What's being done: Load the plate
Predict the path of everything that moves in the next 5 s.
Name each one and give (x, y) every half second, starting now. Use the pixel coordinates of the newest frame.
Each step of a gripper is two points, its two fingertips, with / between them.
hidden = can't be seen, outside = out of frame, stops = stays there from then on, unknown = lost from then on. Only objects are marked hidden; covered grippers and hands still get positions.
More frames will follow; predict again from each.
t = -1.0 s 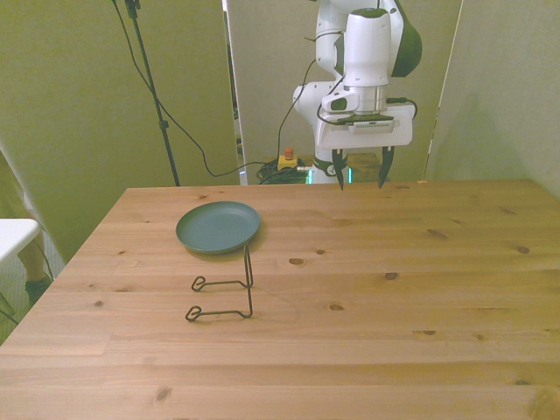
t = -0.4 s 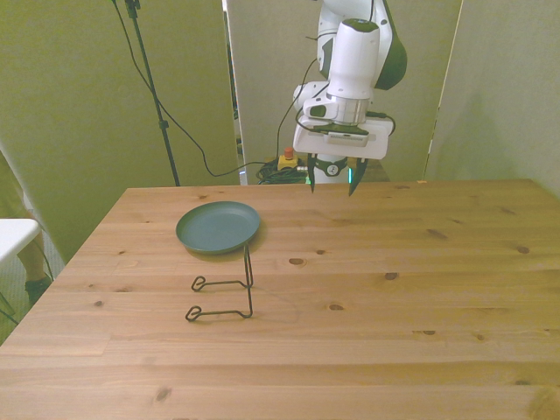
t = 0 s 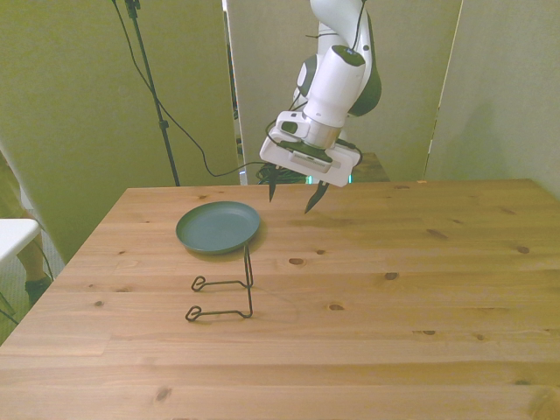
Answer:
teal plate: (218, 228) (218, 228) (218, 228) (218, 228) (218, 228) (218, 227) (219, 223) (223, 202) (235, 173) (244, 169) (235, 148)
robot gripper: (270, 203)/(304, 213) (244, 207)/(278, 221) (236, 214)/(270, 229) (236, 220)/(267, 234) (241, 223)/(264, 234) (246, 227)/(261, 234) (253, 225)/(257, 227) (257, 190)/(261, 194) (266, 140)/(271, 147) (268, 128)/(277, 133) (253, 102)/(263, 106)

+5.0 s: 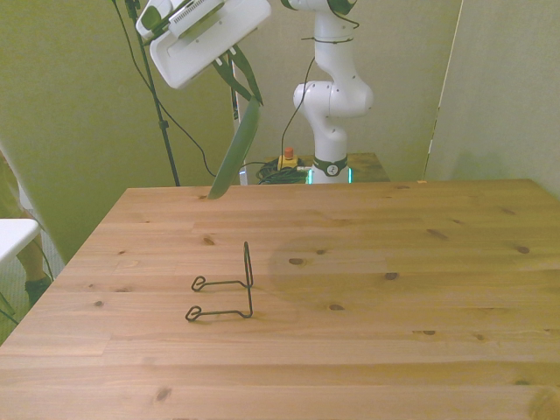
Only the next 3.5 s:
teal plate: (235, 148) (226, 171) (231, 202) (235, 228) (233, 248) (229, 259) (225, 265) (225, 266)
robot gripper: (253, 102)/(263, 106) (237, 120)/(248, 123) (239, 150)/(251, 152) (241, 175)/(252, 176) (237, 194)/(249, 195) (232, 206)/(244, 207) (229, 213)/(240, 213) (234, 220)/(245, 210)

